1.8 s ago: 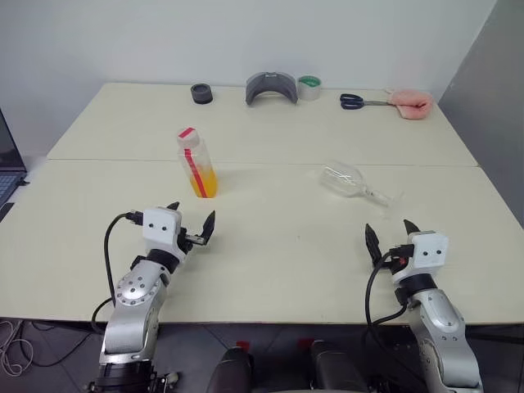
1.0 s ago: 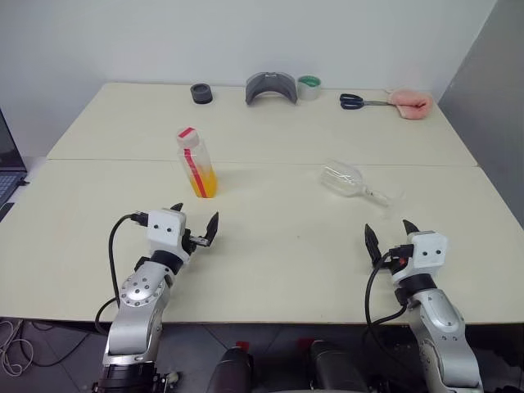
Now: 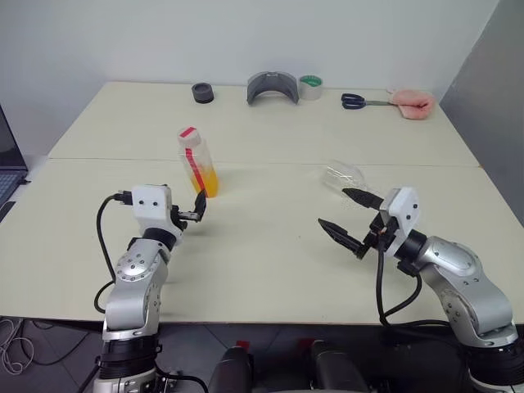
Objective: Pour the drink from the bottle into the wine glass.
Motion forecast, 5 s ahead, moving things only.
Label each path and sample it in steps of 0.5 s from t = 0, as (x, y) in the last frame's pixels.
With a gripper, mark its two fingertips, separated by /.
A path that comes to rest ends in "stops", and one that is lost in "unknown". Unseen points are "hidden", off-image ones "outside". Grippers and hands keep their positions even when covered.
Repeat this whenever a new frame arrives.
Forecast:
clear bottle of orange drink: (198, 165) (198, 165) (198, 165) (198, 165) (199, 165) (199, 168) (234, 183) (276, 207) (291, 216) stops
white bottle cap with red stripe: (189, 136) (189, 136) (189, 136) (189, 136) (191, 136) (191, 139) (230, 151) (279, 177) (296, 188) stops
left gripper: (165, 185)/(204, 189) (169, 170)/(208, 173) (174, 155)/(213, 156) (177, 145)/(217, 146) (183, 144)/(217, 145) (183, 147)/(210, 147) (226, 160)/(250, 165) (281, 185)/(294, 201) (302, 195)/(312, 215) (305, 196)/(315, 216) (307, 195)/(317, 215)
right gripper: (318, 219)/(342, 190) (310, 221)/(333, 190) (303, 222)/(325, 191) (299, 223)/(320, 190) (299, 221)/(320, 188) (299, 221)/(320, 188) (300, 201)/(323, 169) (286, 196)/(312, 164) (281, 190)/(299, 168) (286, 192)/(294, 179) (292, 191)/(297, 182)

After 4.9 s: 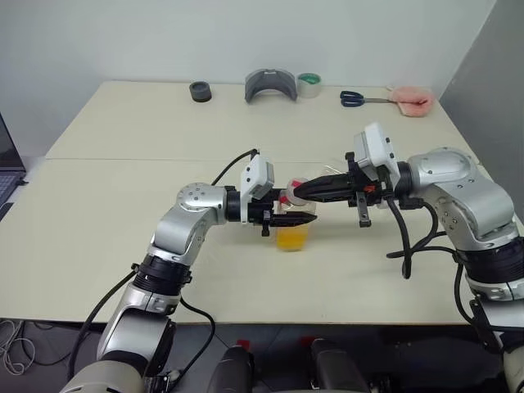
clear bottle of orange drink: (295, 218) (298, 209) (301, 200) (301, 200) (298, 201) (296, 200) (296, 199) (296, 201) (298, 204) (299, 205) (296, 196)
white bottle cap with red stripe: (299, 191) (301, 182) (304, 173) (304, 173) (302, 174) (300, 170) (301, 169) (302, 173) (305, 178) (306, 180) (301, 169)
left gripper: (307, 196)/(317, 217) (308, 188)/(318, 209) (309, 180)/(320, 201) (309, 180)/(320, 201) (309, 182)/(319, 202) (308, 179)/(318, 199) (308, 179)/(318, 199) (309, 182)/(318, 202) (312, 187)/(320, 207) (314, 188)/(320, 208) (309, 178)/(318, 197)
right gripper: (293, 193)/(296, 186) (286, 184)/(301, 166) (279, 175)/(305, 146) (280, 173)/(296, 154) (287, 184)/(296, 156) (290, 182)/(305, 150) (281, 170)/(312, 145) (278, 171)/(304, 151) (284, 180)/(296, 162) (296, 193)/(304, 163) (291, 178)/(317, 145)

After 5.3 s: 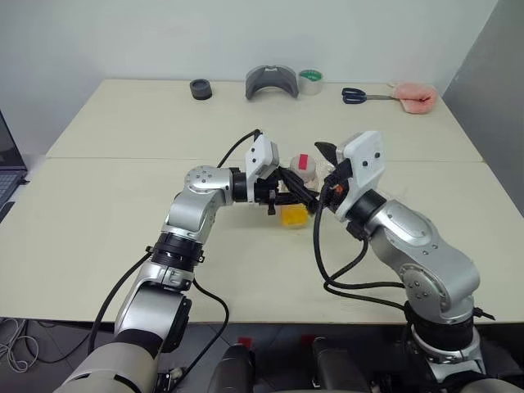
right gripper: (278, 167)/(314, 143) (282, 163)/(300, 152) (280, 183)/(288, 161) (282, 195)/(293, 158) (282, 183)/(301, 147) (284, 175)/(310, 140) (290, 175)/(315, 142) (294, 177)/(319, 143) (296, 182)/(320, 147) (298, 187)/(321, 151) (300, 191)/(321, 152)

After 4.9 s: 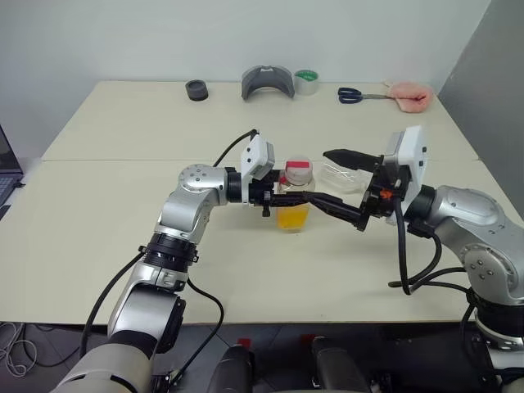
clear bottle of orange drink: (295, 196) (297, 196) (297, 196) (297, 196) (298, 195) (292, 190) (282, 179) (234, 149) (174, 156) (172, 161) (166, 163)
white bottle cap with red stripe: (298, 170) (300, 168) (300, 168) (301, 167) (324, 156) (390, 162) (408, 248) (409, 248) (416, 251) (413, 249) (408, 246)
left gripper: (307, 176)/(316, 196) (309, 176)/(318, 196) (309, 176)/(318, 196) (309, 176)/(318, 196) (310, 175)/(320, 194) (302, 170)/(313, 188) (290, 160)/(304, 176) (229, 130)/(251, 138) (160, 133)/(185, 138) (154, 144)/(191, 147) (156, 161)/(195, 165)
right gripper: (302, 194)/(323, 154) (292, 180)/(314, 147) (278, 179)/(300, 146) (284, 171)/(295, 151) (308, 156)/(320, 143) (373, 160)/(391, 148) (387, 242)/(415, 234) (308, 209)/(328, 177) (230, 205)/(250, 172) (228, 192)/(250, 161) (232, 192)/(254, 162)

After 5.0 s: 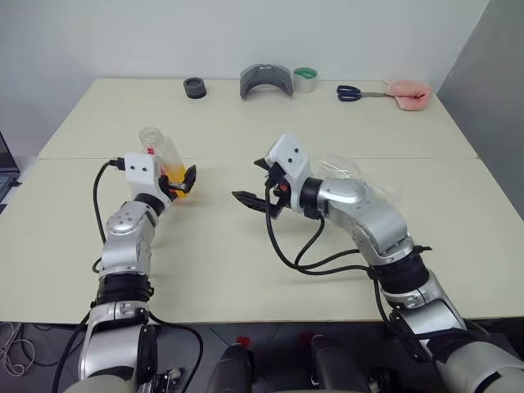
clear wine glass: (355, 179) (356, 179) (357, 179) (358, 179) (359, 179) (357, 181) (329, 156) (317, 158) (321, 176) (306, 174) (287, 166)
left gripper: (156, 161)/(195, 165) (192, 174)/(225, 186) (227, 186)/(254, 207) (248, 191)/(273, 216) (255, 194)/(278, 219) (260, 194)/(283, 218) (262, 193)/(285, 217) (261, 206)/(281, 233) (260, 213)/(279, 241) (252, 210)/(272, 236) (241, 206)/(263, 230)
right gripper: (232, 192)/(254, 162) (282, 197)/(308, 164) (331, 201)/(363, 166) (350, 201)/(380, 168) (355, 201)/(371, 170) (361, 192)/(367, 178) (329, 170)/(335, 164) (314, 172)/(322, 168) (318, 193)/(326, 188) (304, 190)/(312, 187) (285, 181)/(293, 178)

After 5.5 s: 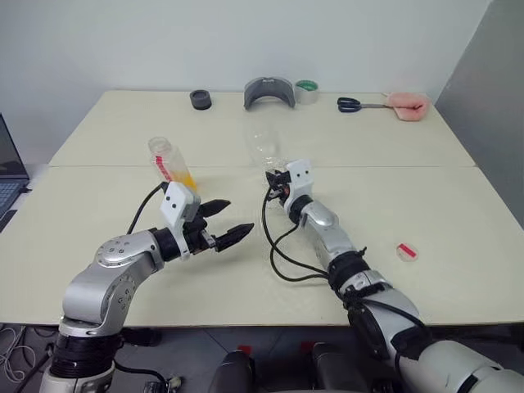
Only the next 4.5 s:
clear wine glass: (267, 159) (281, 168) (273, 168) (265, 167) (264, 169) (263, 171) (265, 171) (268, 170) stops
left gripper: (231, 202)/(255, 223) (228, 201)/(252, 222) (208, 192)/(236, 212) (194, 187)/(225, 205) (194, 188)/(225, 205) (193, 190)/(224, 205) (156, 208)/(194, 213) (141, 194)/(179, 198) (149, 175)/(184, 180) (157, 166)/(186, 171)
right gripper: (266, 172)/(274, 170) (275, 180)/(284, 180) (266, 180)/(276, 180) (262, 185)/(274, 182) (268, 200)/(285, 190) (275, 215)/(296, 198) (283, 239)/(301, 208) (276, 249)/(291, 212) stops

